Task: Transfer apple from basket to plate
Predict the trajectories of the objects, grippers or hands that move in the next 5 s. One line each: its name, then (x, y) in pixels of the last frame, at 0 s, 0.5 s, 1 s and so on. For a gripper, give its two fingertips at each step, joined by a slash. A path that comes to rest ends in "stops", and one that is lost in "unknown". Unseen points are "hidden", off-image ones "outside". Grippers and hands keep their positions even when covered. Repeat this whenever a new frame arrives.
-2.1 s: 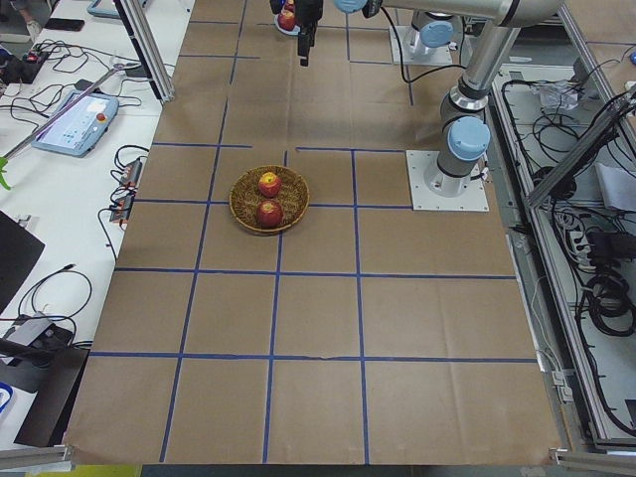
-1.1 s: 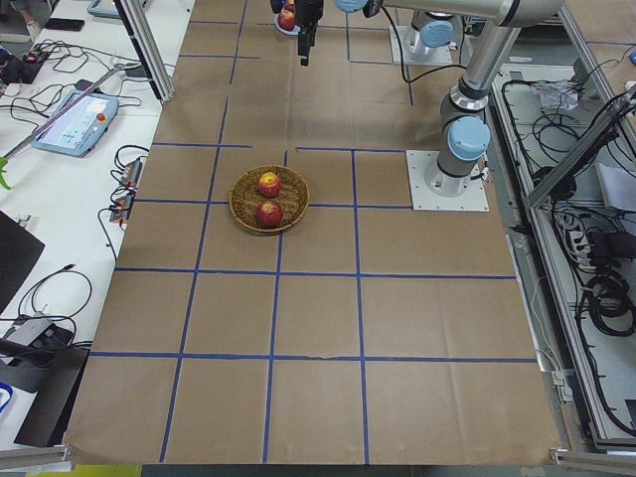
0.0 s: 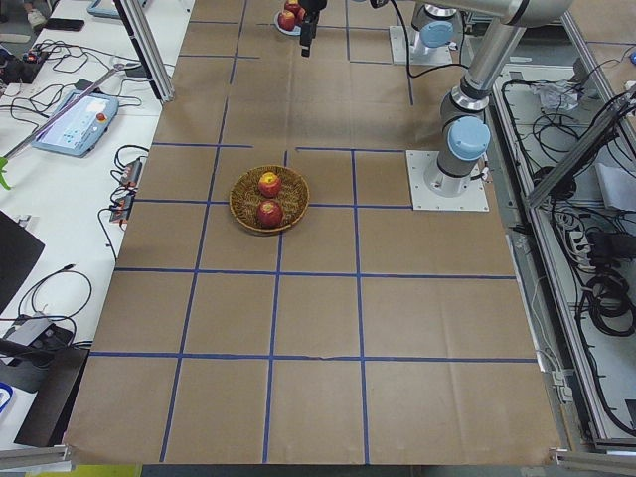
red-yellow apple: (269, 185) (269, 185) (269, 185) (269, 185) (269, 185) (269, 185) (270, 185) (271, 183) (270, 176) (267, 151) (270, 111)
robot's left gripper: (306, 57)/(311, 39) (303, 63)/(309, 45) (290, 101)/(298, 84) (276, 144)/(285, 126) (265, 175)/(275, 156) (263, 187)/(274, 169) (262, 191)/(273, 172) (261, 193)/(272, 175) (262, 187)/(269, 177) (258, 157)/(262, 148) (262, 109)/(264, 101)

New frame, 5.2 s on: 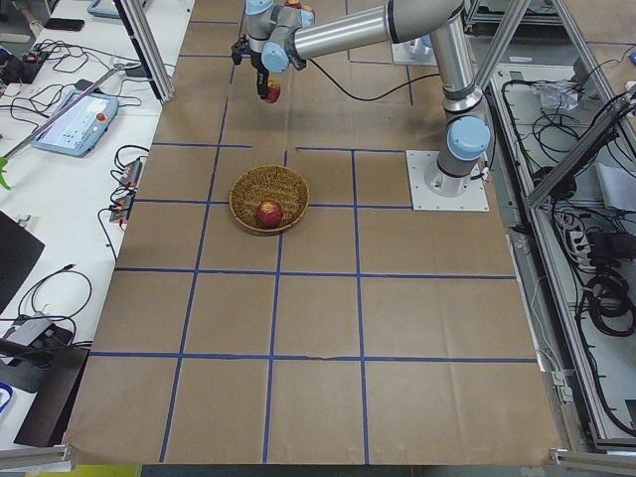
robot's left gripper: (265, 97)/(266, 90) (271, 95)/(272, 88) (272, 96)/(273, 89) (272, 97)/(273, 86) (264, 88)/(267, 74) (257, 75)/(264, 60) (280, 65)/(289, 48) (309, 65)/(315, 44) (324, 74)/(329, 54) stops
robot's right gripper: outside outside outside outside outside outside outside outside (289, 11)/outside (276, 57)/(280, 41) (274, 85)/(277, 70)

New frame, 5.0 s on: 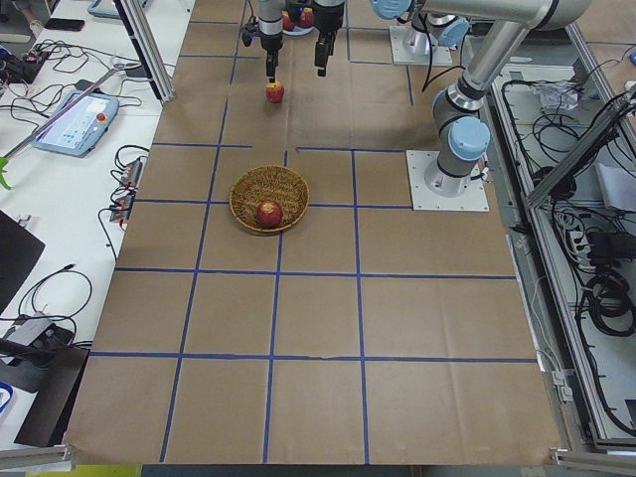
red-yellow apple: (274, 91) (274, 91) (272, 88) (269, 81) (267, 38) hidden hidden hidden hidden hidden hidden
robot's right gripper: (274, 84)/(277, 68) (276, 97)/(279, 82) (276, 100)/(279, 86) (271, 90)/(273, 80) (269, 43)/(270, 34) outside outside outside (299, 4)/outside (299, 4)/outside (298, 1)/outside

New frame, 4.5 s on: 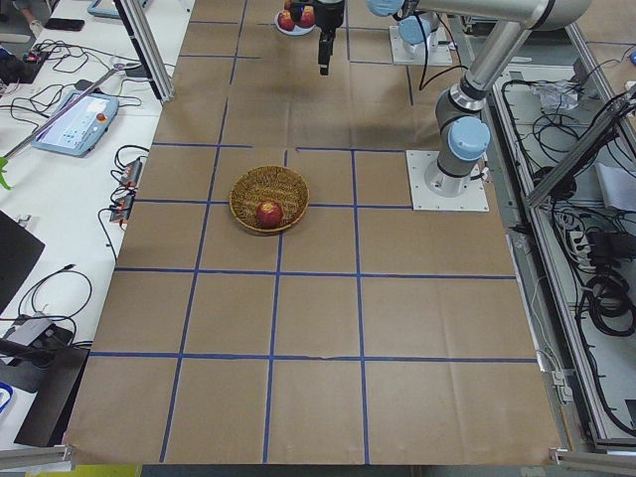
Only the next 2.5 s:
robot's right gripper: (299, 4)/outside outside outside outside outside outside

